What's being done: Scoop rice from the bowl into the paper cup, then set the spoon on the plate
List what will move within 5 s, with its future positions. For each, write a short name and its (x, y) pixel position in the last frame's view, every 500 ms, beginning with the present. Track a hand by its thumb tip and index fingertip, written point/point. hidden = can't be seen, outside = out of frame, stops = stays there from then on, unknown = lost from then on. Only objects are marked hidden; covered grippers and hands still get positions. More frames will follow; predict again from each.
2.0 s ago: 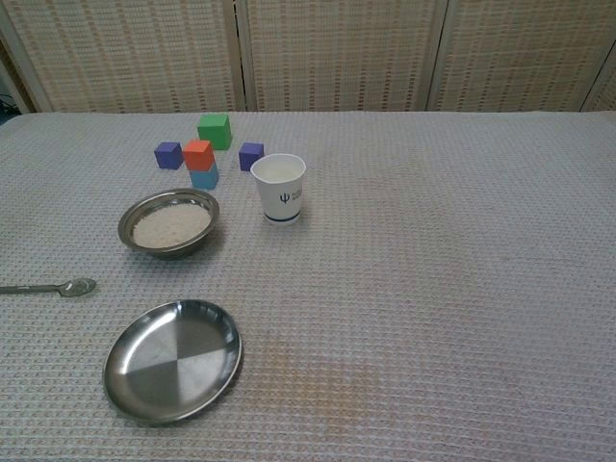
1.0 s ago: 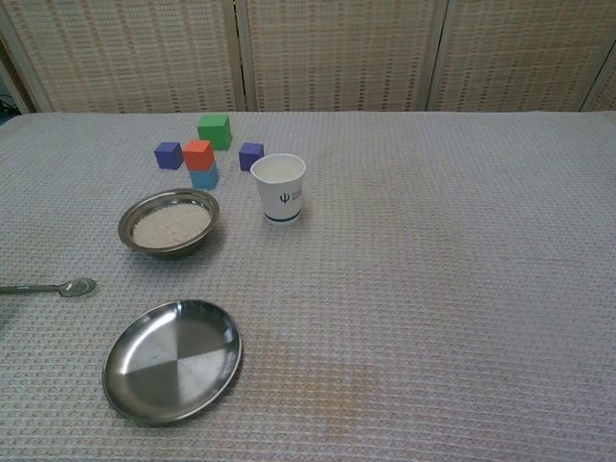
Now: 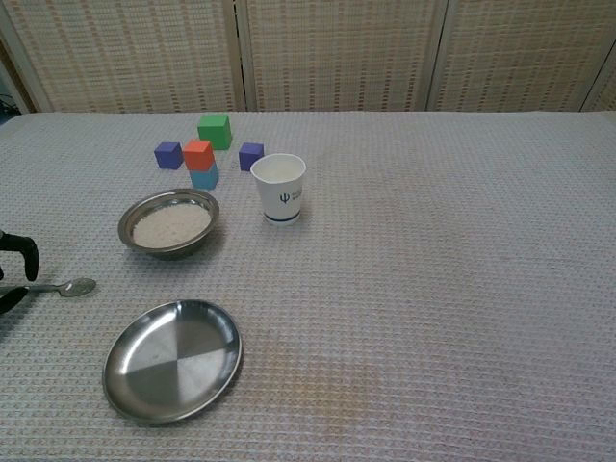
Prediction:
metal spoon: (50, 288) (49, 288) (46, 291) (45, 291) (44, 291) (45, 253) (66, 205) (113, 194) (132, 207) (141, 218) (136, 215)
left robot hand: (25, 290)/(32, 279) (24, 293)/(34, 280) (25, 296)/(30, 286) (26, 296)/(30, 287) (26, 296)/(28, 287) (22, 257)/(25, 247) (42, 201)/(46, 193) (87, 186)/(94, 177) (112, 199)/(121, 192) (121, 211)/(129, 203) (112, 211)/(118, 201)

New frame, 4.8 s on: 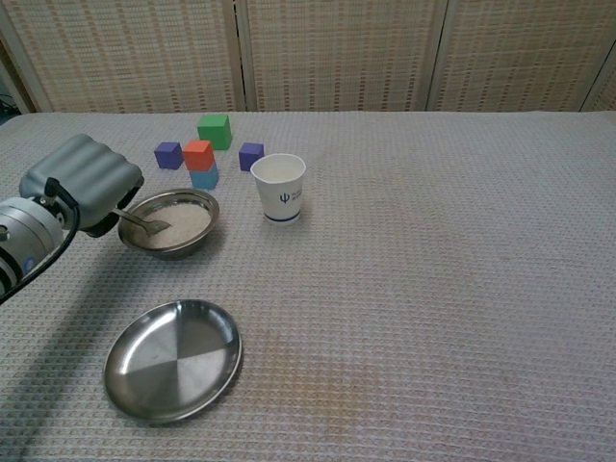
metal spoon: (138, 220) (134, 207) (141, 200) (170, 175) (210, 152) (244, 145) (244, 163) (252, 158) (254, 154) (260, 154) (231, 141)
left robot hand: (115, 218)/(121, 207) (109, 202)/(113, 193) (114, 194)/(117, 187) (142, 172)/(144, 165) (186, 149)/(187, 143) (223, 142)/(224, 134) (219, 155)/(222, 146) (227, 146)/(232, 137) (234, 142)/(242, 134) (237, 143)/(245, 135) (201, 131)/(207, 119)

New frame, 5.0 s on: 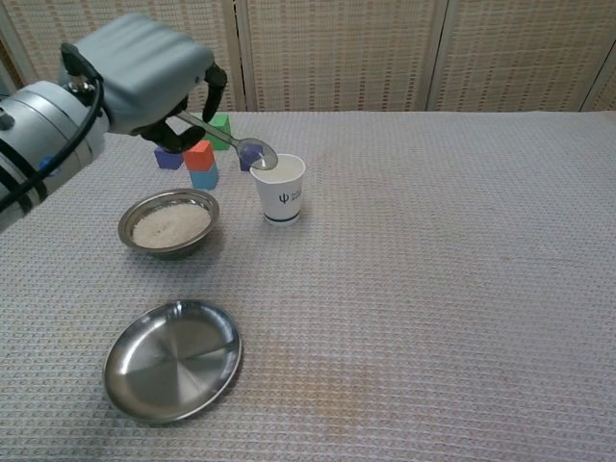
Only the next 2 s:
metal spoon: (231, 141) (181, 260) (160, 341) (173, 356) (174, 356)
left robot hand: (201, 131)/(207, 119) (152, 251)/(159, 240) (127, 331)/(148, 311) (132, 328)/(180, 277) (131, 304)/(188, 230)

